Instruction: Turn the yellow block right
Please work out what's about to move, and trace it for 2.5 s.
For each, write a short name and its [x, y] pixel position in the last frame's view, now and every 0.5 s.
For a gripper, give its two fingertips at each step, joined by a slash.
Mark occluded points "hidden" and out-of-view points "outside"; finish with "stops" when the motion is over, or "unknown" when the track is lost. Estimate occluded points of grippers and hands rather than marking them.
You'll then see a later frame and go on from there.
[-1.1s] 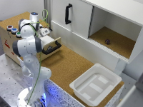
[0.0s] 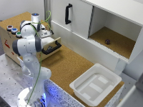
yellow block: hidden [38, 42] [40, 43] [42, 43] [42, 43] [43, 43]
gripper: [39, 39]/[36, 40] [40, 39]/[38, 38] [43, 41]/[41, 40] [45, 41]/[43, 39] [46, 40]/[41, 36] [47, 38]/[40, 36]

